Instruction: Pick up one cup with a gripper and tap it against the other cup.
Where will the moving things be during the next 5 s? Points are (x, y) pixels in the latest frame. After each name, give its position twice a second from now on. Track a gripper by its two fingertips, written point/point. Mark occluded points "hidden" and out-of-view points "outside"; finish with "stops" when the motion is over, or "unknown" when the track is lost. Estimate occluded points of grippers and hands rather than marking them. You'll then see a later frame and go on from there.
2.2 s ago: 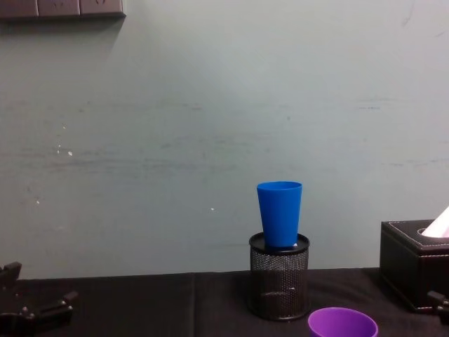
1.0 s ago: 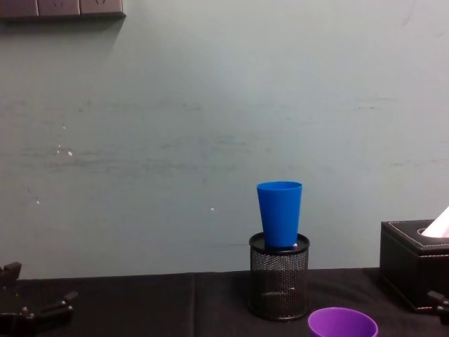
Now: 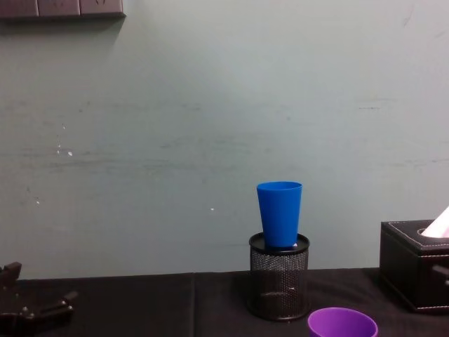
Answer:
purple plastic cup: (342, 327) (342, 327) (342, 327) (342, 327) (342, 327) (341, 324) (337, 269) (337, 231) (337, 220) stops
robot's right gripper: (436, 273)/outside outside outside/(386, 328) outside/(356, 315) outside/(352, 315) outside/(348, 317) (313, 252)/(342, 234) (312, 194)/(341, 180) stops

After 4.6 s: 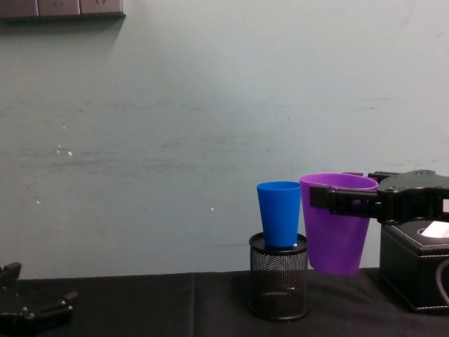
purple plastic cup: (337, 221) (337, 221) (337, 221) (337, 221) (337, 221) (325, 229) (313, 227) (303, 222) (294, 217) (292, 213) (290, 209)
robot's right gripper: (311, 195)/(341, 181) (311, 195)/(341, 182) (311, 195)/(341, 182) (311, 195)/(341, 182) (311, 195)/(341, 182) (301, 205)/(331, 192) (283, 211)/(313, 202) (278, 199)/(308, 191) (273, 195)/(303, 188) (271, 186)/(300, 180) (270, 187)/(299, 180)

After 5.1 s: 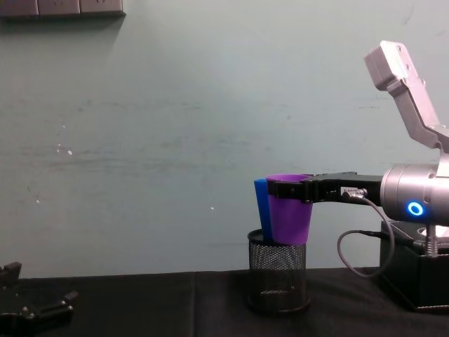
purple plastic cup: (290, 209) (290, 209) (290, 209) (290, 209) (290, 209) (290, 209) (290, 209) (292, 211) (300, 232) (314, 274) (328, 316)
robot's right gripper: (270, 187)/(299, 180) (270, 187)/(299, 180) (270, 187)/(299, 180) (270, 187)/(299, 180) (270, 187)/(299, 180) (270, 187)/(299, 180) (270, 187)/(299, 180) (270, 185)/(300, 178) (280, 199)/(311, 191) (296, 255)/(329, 242) (302, 308)/(338, 291)

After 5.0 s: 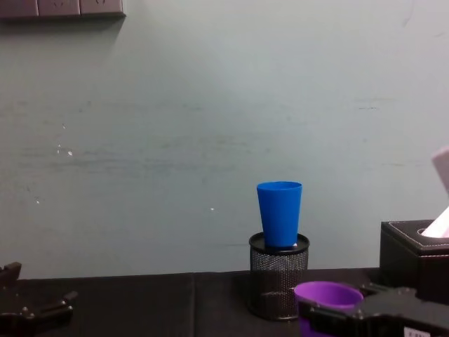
robot's right gripper: (302, 308)/(338, 291) (302, 325)/(338, 307) (300, 327)/(339, 308) (295, 330)/(345, 305) (335, 248)/(393, 233) (401, 278)/outside stops

